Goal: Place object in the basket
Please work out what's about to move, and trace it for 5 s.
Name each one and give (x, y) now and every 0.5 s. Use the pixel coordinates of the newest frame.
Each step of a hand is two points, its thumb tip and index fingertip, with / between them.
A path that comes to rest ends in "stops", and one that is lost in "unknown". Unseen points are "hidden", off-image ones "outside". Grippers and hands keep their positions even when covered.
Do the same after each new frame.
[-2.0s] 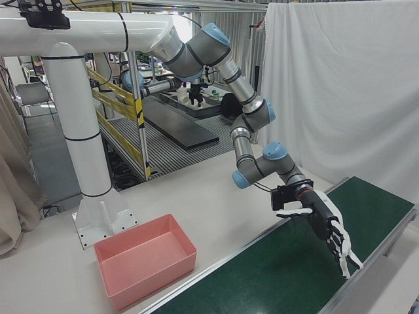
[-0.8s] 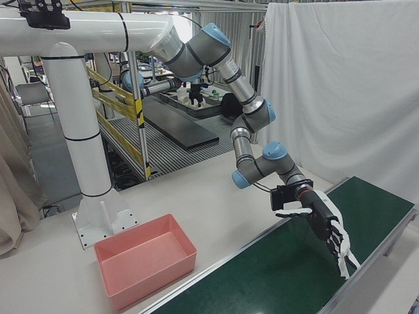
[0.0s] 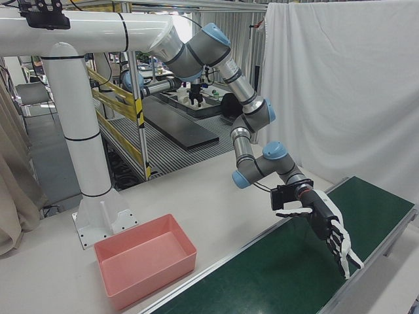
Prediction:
clear plastic bottle with red cap: hidden hidden hidden hidden hidden hidden (180, 313) (194, 309) (208, 305) (222, 301) (233, 294)
five-fingered robot hand: (276, 213)/(348, 277) (277, 214)/(348, 277) (277, 214)/(349, 277) (276, 216)/(349, 280) (272, 219)/(347, 286) (260, 227)/(335, 296) (248, 235)/(323, 306) (241, 238)/(314, 309) (234, 241)/(306, 311) (227, 244)/(298, 313) (223, 250)/(291, 313)

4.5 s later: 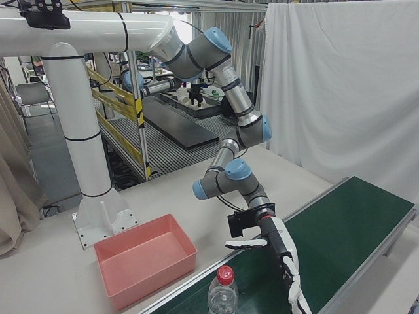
clear plastic bottle with red cap: (223, 300) (234, 294) (245, 287) (248, 280) (242, 273) (227, 261) (181, 230) (150, 215) (131, 212) (137, 227) (143, 241)
five-fingered robot hand: (227, 245)/(298, 313) (223, 250)/(290, 313) (220, 256)/(282, 313) (214, 256)/(268, 306) (207, 252)/(247, 288) (196, 244)/(220, 269) (171, 218)/(172, 240) (149, 206)/(139, 228) (133, 197)/(117, 221) (130, 178)/(121, 208) (128, 159)/(125, 195)

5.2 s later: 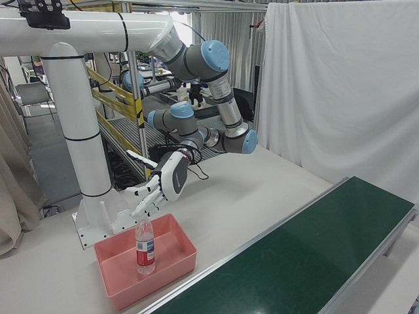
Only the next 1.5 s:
clear plastic bottle with red cap: (145, 246) (150, 249) (154, 251) (156, 253)

